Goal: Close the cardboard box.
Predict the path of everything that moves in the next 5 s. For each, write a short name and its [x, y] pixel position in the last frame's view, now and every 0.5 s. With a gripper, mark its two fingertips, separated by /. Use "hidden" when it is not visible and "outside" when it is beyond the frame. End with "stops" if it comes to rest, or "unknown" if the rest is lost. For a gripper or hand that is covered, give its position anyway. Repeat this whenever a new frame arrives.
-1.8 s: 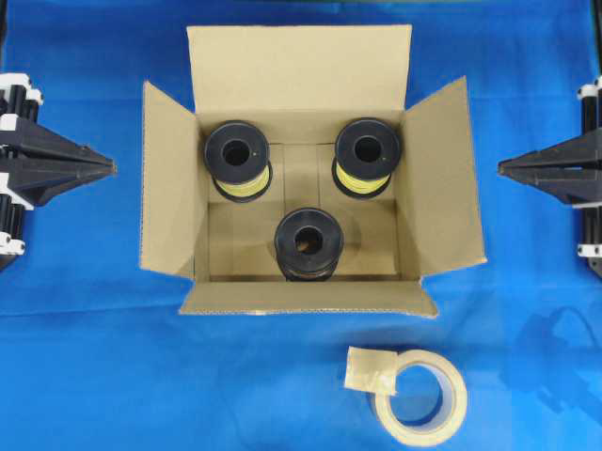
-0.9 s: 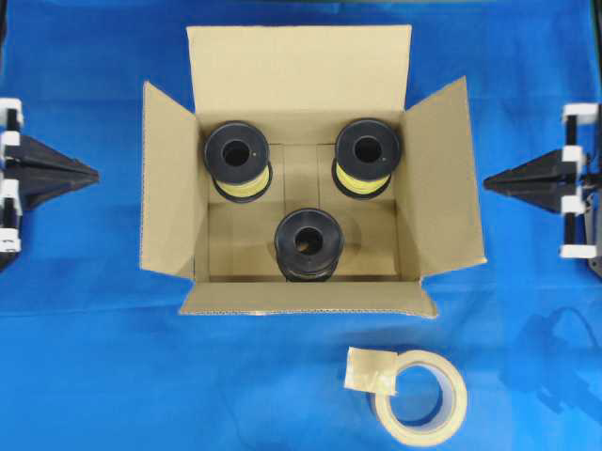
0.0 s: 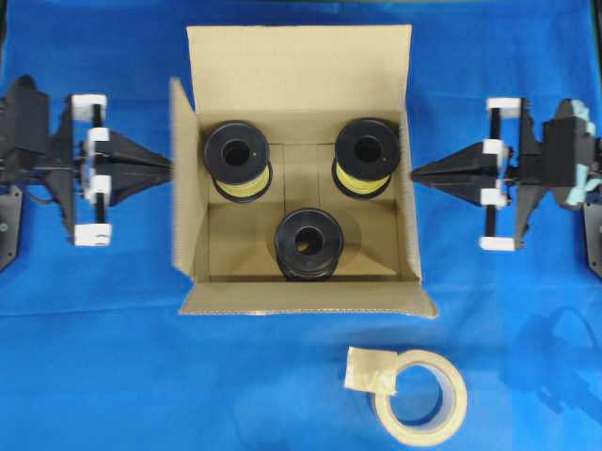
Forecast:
robot's left gripper: [182, 170]/[182, 174] [249, 163]/[249, 167] [260, 175]/[260, 179] [314, 150]/[315, 154] [338, 100]/[339, 104] [338, 105]/[339, 109] [338, 108]/[339, 111] stops
robot's right gripper: [413, 179]/[413, 171] [357, 179]/[358, 171] [347, 184]/[348, 177] [346, 182]/[347, 176] [346, 183]/[347, 176] [346, 183]/[347, 176] [379, 210]/[378, 201] [430, 370]/[426, 361] [409, 372]/[405, 364] [398, 257]/[397, 249] [385, 234]/[385, 227]

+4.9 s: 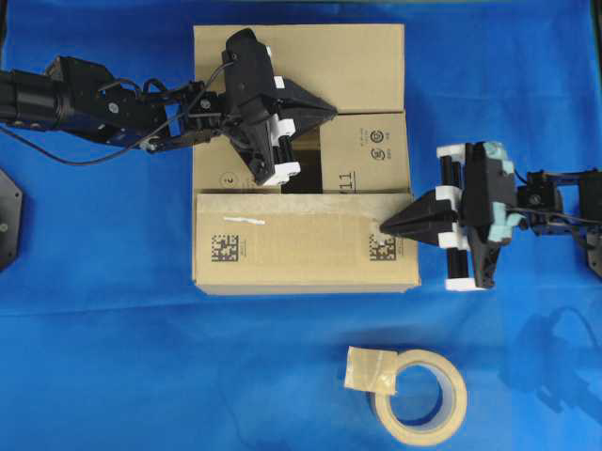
cardboard box: [303, 161] [303, 161] [303, 161] [303, 161] [303, 161] [303, 177] [304, 197] [305, 202] stops
robot's left gripper: [337, 110]/[338, 114] [339, 105]/[339, 108] [324, 12]/[325, 16] outside [306, 3]/[307, 6] [300, 33]/[301, 37] [284, 124]/[284, 127] [258, 163]/[259, 167] [256, 166]/[257, 170] [251, 167]/[251, 171] [223, 189]/[223, 193]
robot's right gripper: [387, 234]/[387, 226] [384, 234]/[384, 227] [383, 233]/[383, 226] [383, 233]/[383, 226] [382, 231]/[382, 224] [381, 225]/[382, 218] [381, 221]/[381, 214] [380, 208]/[380, 201] [382, 192]/[383, 185] stops

